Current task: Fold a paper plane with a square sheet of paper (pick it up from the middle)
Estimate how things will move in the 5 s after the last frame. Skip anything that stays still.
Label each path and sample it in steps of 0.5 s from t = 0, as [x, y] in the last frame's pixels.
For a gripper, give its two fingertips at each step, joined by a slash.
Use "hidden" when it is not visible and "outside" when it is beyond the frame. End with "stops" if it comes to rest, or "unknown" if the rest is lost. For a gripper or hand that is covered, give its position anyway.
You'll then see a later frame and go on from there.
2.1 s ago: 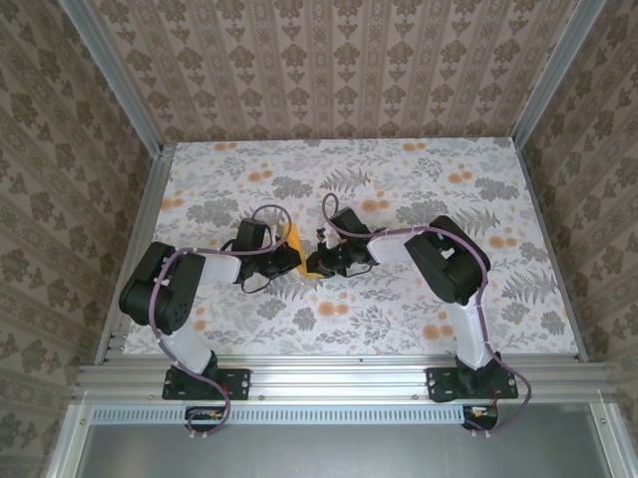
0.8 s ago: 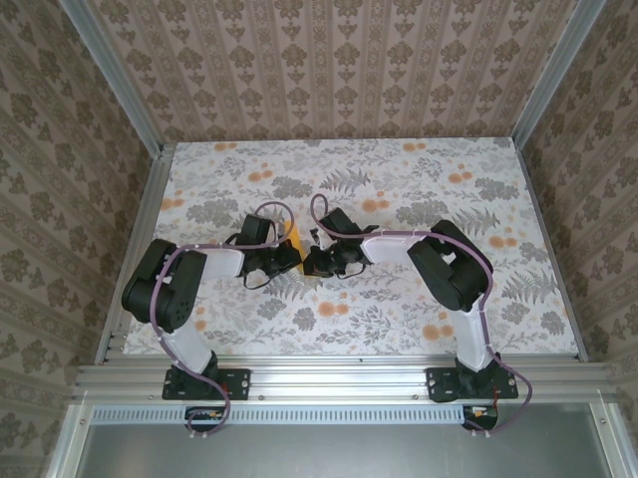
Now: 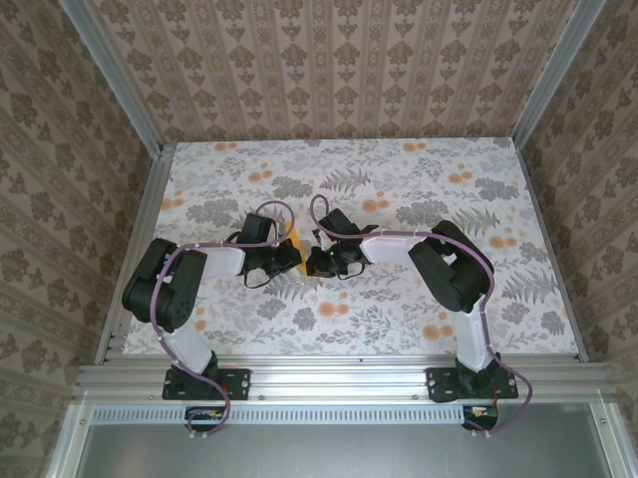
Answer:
orange paper plane: [296, 251] [296, 251] [296, 251] [296, 250] [296, 250] [296, 249] [296, 249] [295, 247] [285, 239] stops
robot's left gripper: [300, 261]/[300, 261] [300, 261]/[300, 261] [300, 261]/[300, 261] [299, 261]/[300, 260] [299, 261]/[300, 261] [299, 260]/[300, 260] [299, 260]/[300, 260] [297, 258]/[301, 255] [273, 232]/[287, 223] [262, 231]/[285, 224] [272, 237]/[281, 234]
robot's right gripper: [309, 273]/[310, 273] [304, 273]/[306, 273] [307, 277]/[309, 278] [310, 275]/[314, 276] [304, 274]/[307, 274] [311, 277]/[314, 278] [303, 273]/[305, 274] [307, 274]/[308, 274] [307, 270]/[316, 271] [332, 240]/[356, 245] [341, 240]/[371, 246]

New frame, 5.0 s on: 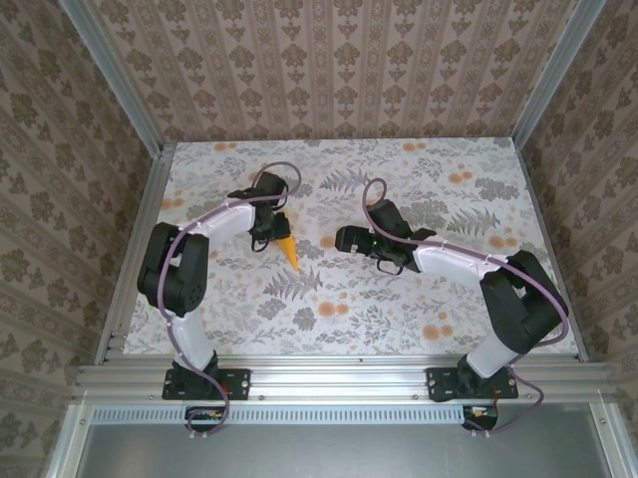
orange paper plane: [285, 239] [310, 238] [329, 239] [324, 246] [316, 248] [314, 250] [314, 252] [313, 253] [312, 254] [313, 254] [333, 235]
robot's left gripper: [272, 237]/[281, 234] [297, 228]/[297, 228] [317, 234]/[318, 234] [311, 246]/[311, 245] [304, 253]/[305, 253] [304, 253]/[304, 253] [304, 253]/[304, 253] [304, 253]/[304, 253] [303, 253]/[304, 252] [298, 252]/[304, 249] [264, 247]/[276, 238]
robot's right gripper: [341, 240]/[371, 246] [343, 238]/[371, 244] [344, 240]/[371, 246] [326, 247]/[344, 249] [316, 252]/[334, 252] [312, 257]/[329, 256] [310, 260]/[324, 258] [311, 266]/[324, 264] [314, 264]/[321, 263] [316, 262]/[320, 262] [339, 244]/[341, 244]

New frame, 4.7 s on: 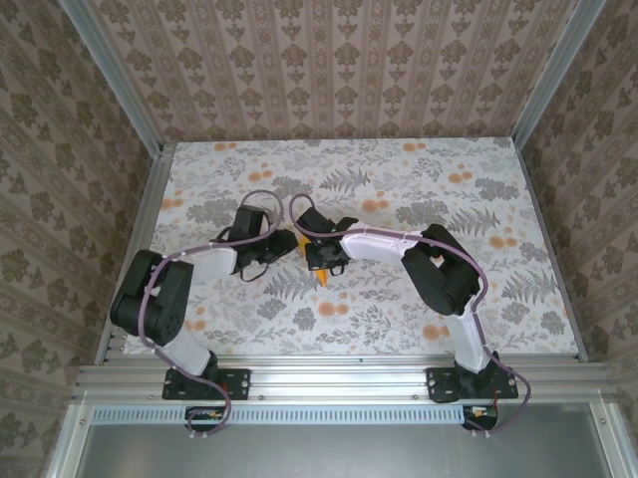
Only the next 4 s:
orange paper plane: [314, 254] [346, 222] stops
robot's left gripper: [286, 248]/[295, 243] [260, 248]/[273, 239] [259, 252]/[272, 242] [258, 252]/[272, 243] [231, 227]/[254, 216] [175, 224]/[210, 209] [176, 237]/[212, 230] [182, 229]/[216, 225] [193, 228]/[228, 227]
robot's right gripper: [320, 261]/[322, 261] [349, 231]/[352, 231] [348, 229]/[353, 229] [348, 230]/[353, 230] [347, 191]/[376, 190] [440, 204]/[477, 214] [450, 227]/[486, 236] [432, 223]/[467, 226] [432, 218]/[467, 221]

